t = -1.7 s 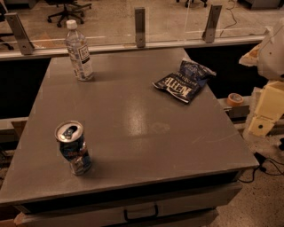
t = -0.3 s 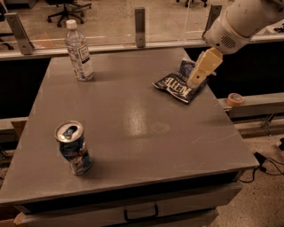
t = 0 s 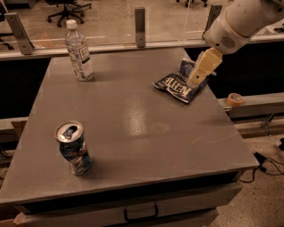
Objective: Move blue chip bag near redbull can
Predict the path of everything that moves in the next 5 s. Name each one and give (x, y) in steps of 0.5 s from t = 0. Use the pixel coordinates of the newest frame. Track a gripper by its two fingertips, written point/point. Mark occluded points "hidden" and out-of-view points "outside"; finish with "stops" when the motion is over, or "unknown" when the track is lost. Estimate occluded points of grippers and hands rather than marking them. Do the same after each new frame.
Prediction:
blue chip bag: (184, 81) (184, 81) (184, 81) (184, 81) (184, 81) (184, 80) (186, 76) (188, 65) (186, 58) (182, 61) (174, 72)
robot gripper: (191, 87)/(189, 78) (187, 82)/(186, 74) (184, 79)/(183, 72) (181, 78)/(181, 70) (178, 76)/(179, 69) (180, 78)/(181, 71) (183, 74)/(183, 70) (189, 62)/(187, 60) (189, 55)/(188, 53) (184, 58)/(183, 56) (177, 68)/(176, 66)

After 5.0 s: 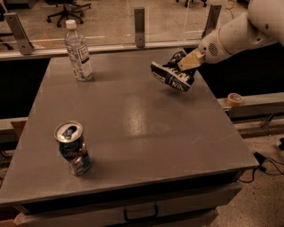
blue chip bag: (174, 72) (172, 76) (168, 83) (159, 94) (150, 104) (139, 114) (129, 123) (124, 129) (122, 135) stops
robot gripper: (177, 68)/(176, 66) (175, 72)/(174, 70) (170, 79)/(170, 77) (162, 90)/(162, 87) (153, 99)/(152, 96) (143, 108)/(142, 105) (132, 117)/(132, 114) (125, 123)/(126, 119) (118, 129)/(122, 120) (116, 126)/(120, 113) (137, 113)/(137, 103)

